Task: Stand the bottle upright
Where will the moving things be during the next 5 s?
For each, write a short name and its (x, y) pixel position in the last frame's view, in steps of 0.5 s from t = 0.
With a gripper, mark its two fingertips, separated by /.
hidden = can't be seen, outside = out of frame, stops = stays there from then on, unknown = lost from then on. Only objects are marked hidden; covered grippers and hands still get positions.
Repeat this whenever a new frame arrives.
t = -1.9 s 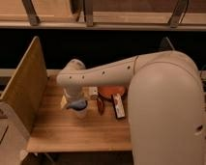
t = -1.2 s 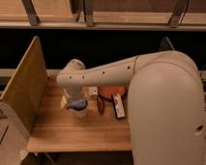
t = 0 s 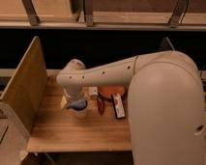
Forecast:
robot's right gripper: (64, 108)/(85, 99) (66, 103)/(87, 94) (73, 79)/(92, 69) (85, 66)/(105, 58) (83, 66)/(103, 58) (75, 61)/(94, 54) (80, 62)/(98, 57) (77, 68)/(95, 65) (80, 70)/(98, 67) (80, 70)/(97, 68) (82, 72)/(98, 71)

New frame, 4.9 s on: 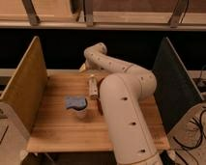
white plastic bottle: (93, 87) (93, 87) (93, 87) (93, 87) (93, 87) (92, 87) (91, 84) (90, 79) (88, 75) (90, 78) (87, 80)
robot's right gripper: (81, 72)/(98, 70) (84, 76)/(100, 75) (85, 80)/(102, 80) (84, 81)/(101, 81) (84, 80)/(100, 80) (86, 79)/(95, 78) (90, 78)/(91, 77) (89, 66)/(90, 66) (84, 61)/(85, 61) (87, 63)/(88, 63) (82, 63)/(83, 63)

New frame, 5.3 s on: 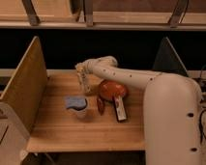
white plastic bottle: (83, 80) (82, 80) (78, 82) (76, 84) (79, 82) (82, 79) (81, 78) (80, 77) stops
robot's right gripper: (78, 66)/(79, 65) (77, 66)/(78, 65) (74, 68)/(75, 67) (72, 70)/(73, 70) (75, 68)/(76, 67) (76, 65)/(77, 65) (76, 64)/(77, 64) (74, 66)/(77, 63) (71, 69)/(81, 60) stops

